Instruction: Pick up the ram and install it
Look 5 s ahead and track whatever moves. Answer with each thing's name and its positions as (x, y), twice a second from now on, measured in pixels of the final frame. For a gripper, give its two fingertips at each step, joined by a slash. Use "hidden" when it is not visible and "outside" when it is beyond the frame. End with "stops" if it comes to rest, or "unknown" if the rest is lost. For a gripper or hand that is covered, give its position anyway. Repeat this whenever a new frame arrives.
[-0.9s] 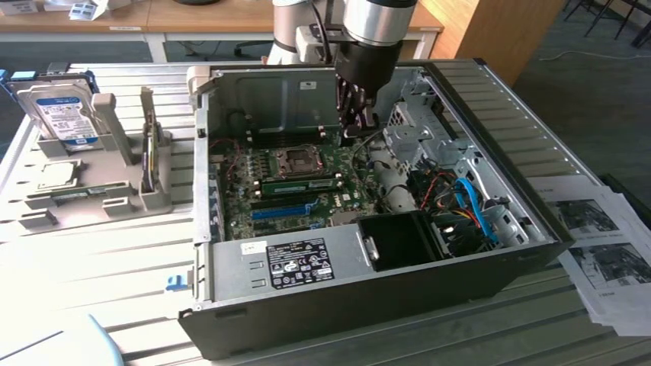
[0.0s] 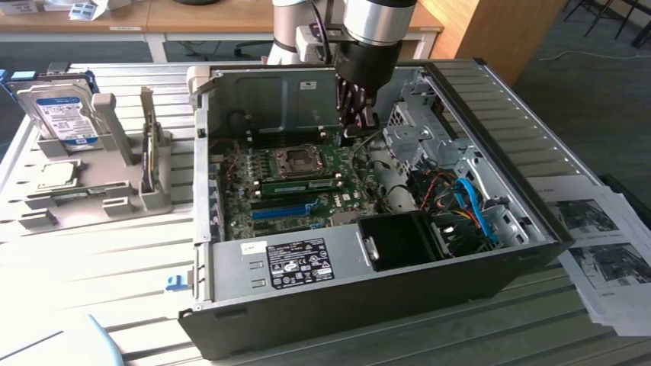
black robot gripper: (346, 143)/(359, 136) (344, 143)/(357, 136) (341, 143)/(355, 136) (337, 144)/(350, 136) (333, 144)/(345, 136) (329, 144)/(341, 136) (325, 144)/(337, 137) (321, 145)/(332, 137) (316, 145)/(328, 138) (311, 146)/(322, 139) (308, 146)/(319, 139)

